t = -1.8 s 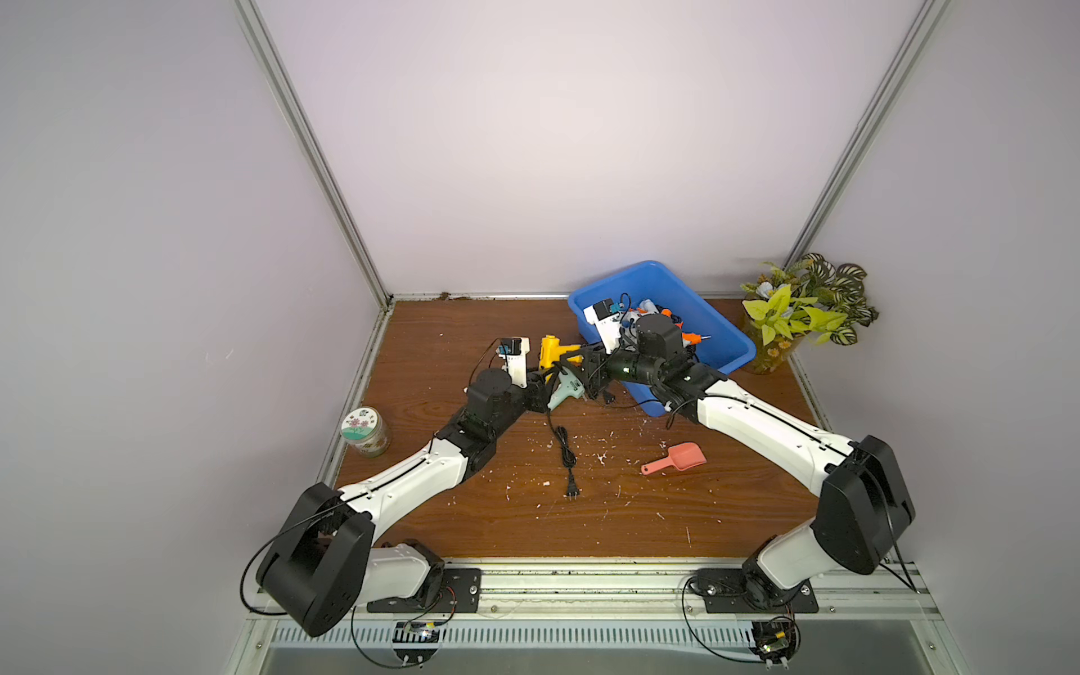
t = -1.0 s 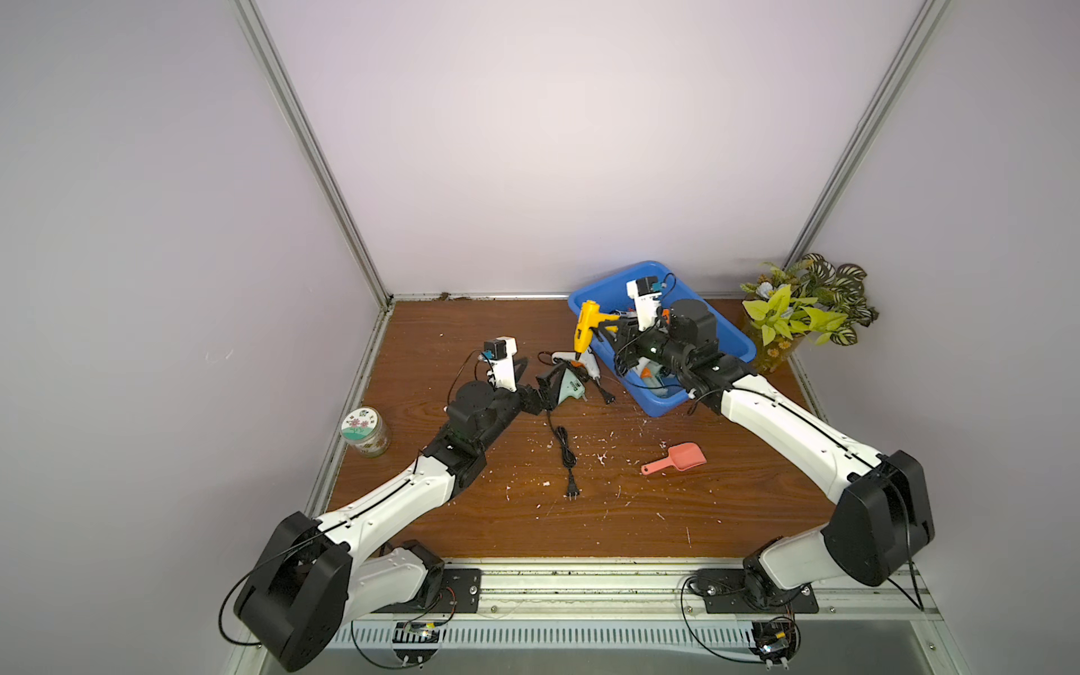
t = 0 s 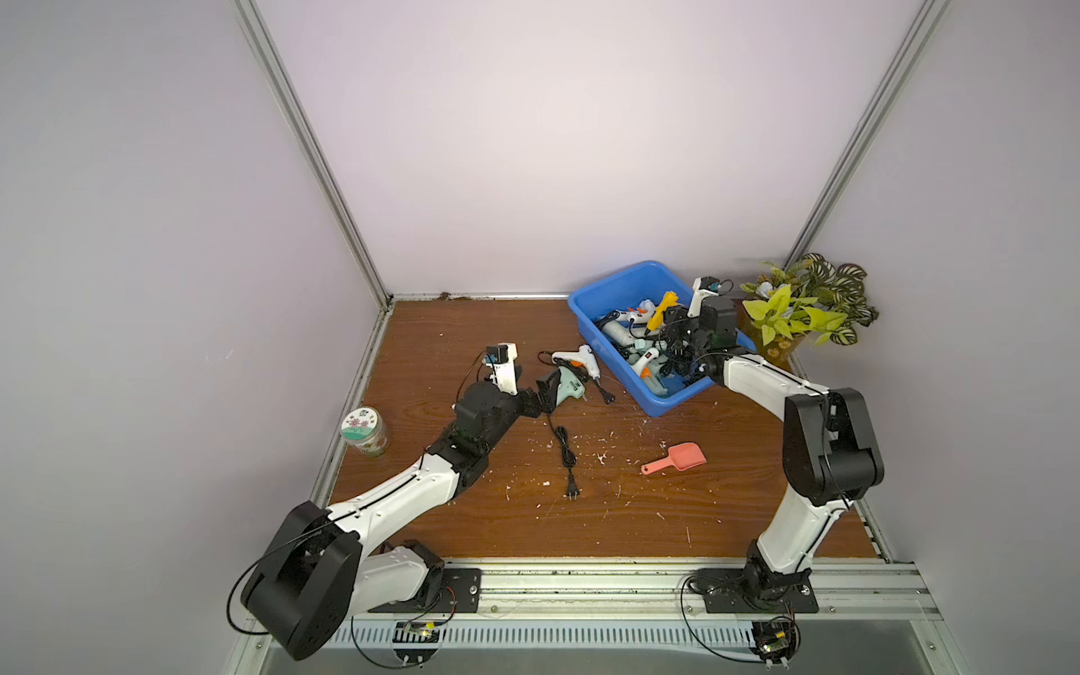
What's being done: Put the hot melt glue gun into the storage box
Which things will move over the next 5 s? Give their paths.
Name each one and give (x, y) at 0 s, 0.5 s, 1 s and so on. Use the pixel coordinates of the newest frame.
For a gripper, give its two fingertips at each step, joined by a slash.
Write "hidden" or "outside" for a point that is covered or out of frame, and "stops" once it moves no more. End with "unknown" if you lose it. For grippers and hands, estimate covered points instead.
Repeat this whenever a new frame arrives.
yellow glue gun: (665, 309) (668, 327) stops
mint green glue gun: (567, 388) (567, 388) (567, 388) (567, 388) (567, 388) (565, 386) (560, 379) (555, 373) (551, 361) (551, 354) (551, 352)
robot's left gripper: (524, 368)/(559, 371) (527, 369)/(562, 370) (528, 373)/(564, 374) (534, 385)/(566, 390) (541, 392)/(564, 400) (551, 394)/(561, 397) (551, 405)/(562, 408) (542, 393)/(553, 397) (538, 384)/(550, 388) (544, 379)/(556, 385) (546, 379)/(557, 385)
robot's right gripper: (669, 309)/(677, 311) (671, 337)/(684, 343) (683, 318)/(712, 330) (701, 319)/(738, 331) (705, 325)/(743, 338) (705, 326)/(742, 338) (704, 326)/(741, 339) (680, 331)/(709, 340) (616, 338)/(634, 339) (565, 352)/(576, 347) (552, 358)/(556, 357)

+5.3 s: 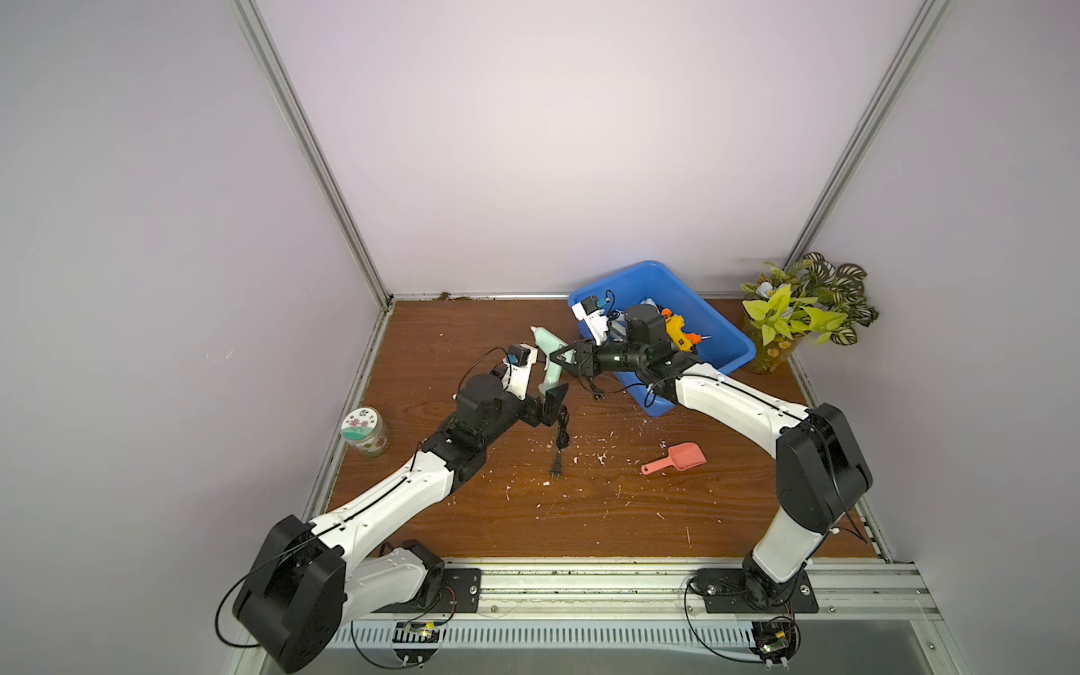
mint green glue gun: (550, 351) (595, 303) (641, 254) (639, 277) (630, 307) (637, 313) stops
robot's left gripper: (532, 369)/(568, 385) (508, 368)/(546, 383) (504, 367)/(544, 380) (504, 369)/(544, 380) (509, 367)/(548, 373) (513, 357)/(547, 354) (527, 342)/(555, 344) (536, 340)/(558, 354) (547, 343)/(564, 357) (554, 353)/(560, 358) (538, 370)/(544, 376)
robot's right gripper: (553, 355)/(557, 353) (595, 272)/(600, 271) (654, 230)/(661, 231) (636, 276)/(641, 278) (635, 299)/(641, 303) (650, 308)/(670, 318) (670, 308)/(696, 318) (681, 308)/(713, 318) (688, 309)/(721, 320) (687, 315)/(720, 326) (685, 318)/(716, 330)

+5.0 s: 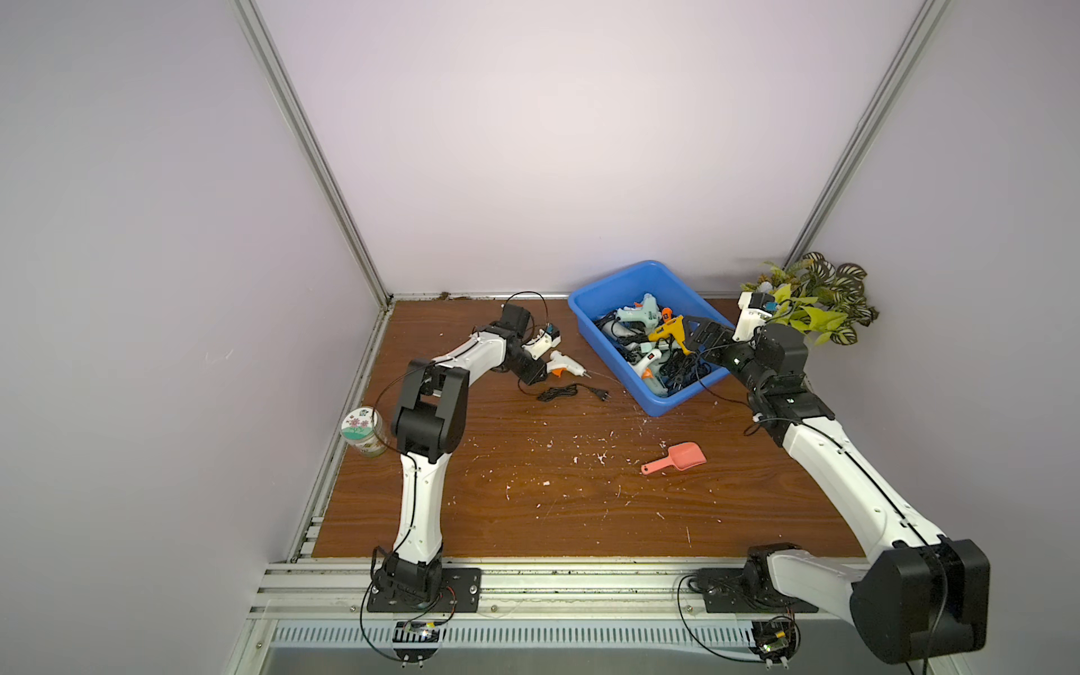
white glue gun with orange trigger: (560, 363) (558, 352) (557, 340) (564, 317) (577, 281) (590, 246) (674, 201) (671, 279) (653, 315) (649, 323) (649, 329)
robot's left gripper: (539, 370)/(546, 375) (530, 351)/(539, 357) (537, 345)/(545, 353) (540, 350)/(548, 358) (530, 338)/(557, 365) (480, 308)/(523, 329) (465, 319)/(509, 335) (469, 330)/(511, 343) (473, 341)/(513, 351) (467, 355)/(507, 361) (457, 377)/(498, 380)
robot's right gripper: (685, 318)/(717, 329) (647, 327)/(665, 332) (586, 335)/(594, 334) (565, 336)/(570, 335) (565, 335)/(568, 335) (588, 262)/(592, 261) (688, 198)/(694, 199) (680, 282)/(687, 283) (662, 312)/(668, 314) (661, 318)/(668, 320) (677, 324)/(701, 330)

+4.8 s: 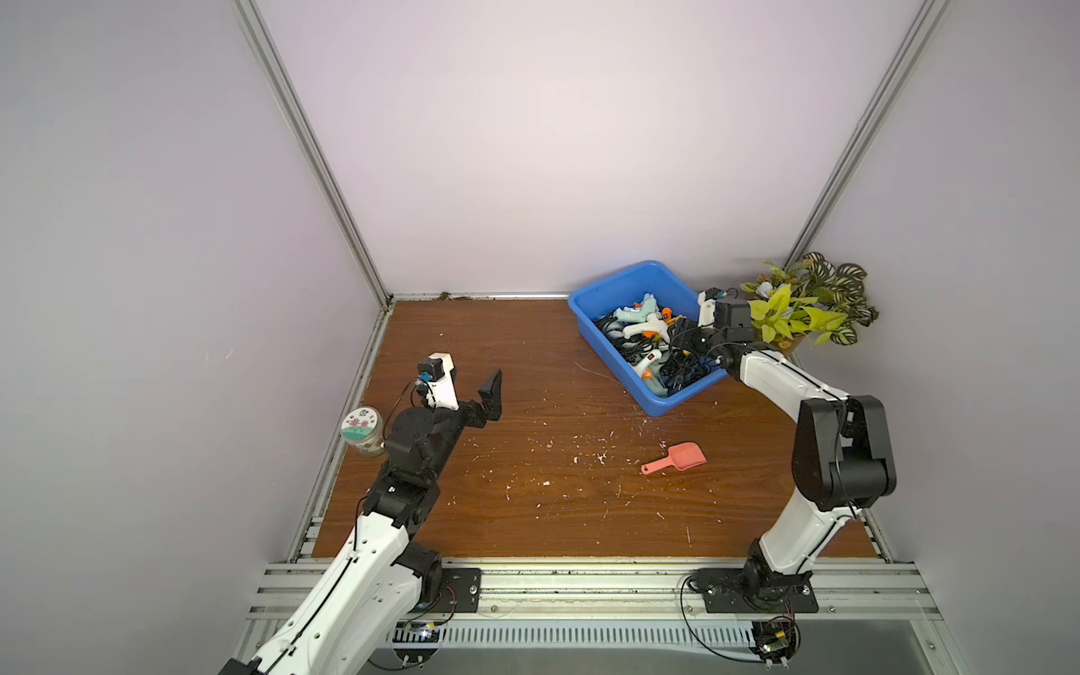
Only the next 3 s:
robot's left gripper: (459, 369)/(500, 372) (452, 395)/(493, 397) (435, 406)/(478, 404) (417, 407)/(459, 402) (426, 398)/(467, 396) (426, 387)/(467, 386) (426, 387)/(467, 386)
robot's right gripper: (669, 328)/(689, 334) (698, 345)/(736, 354) (722, 395)/(766, 404) (715, 399)/(760, 404) (701, 400)/(744, 400) (706, 391)/(748, 394) (706, 391)/(749, 394)

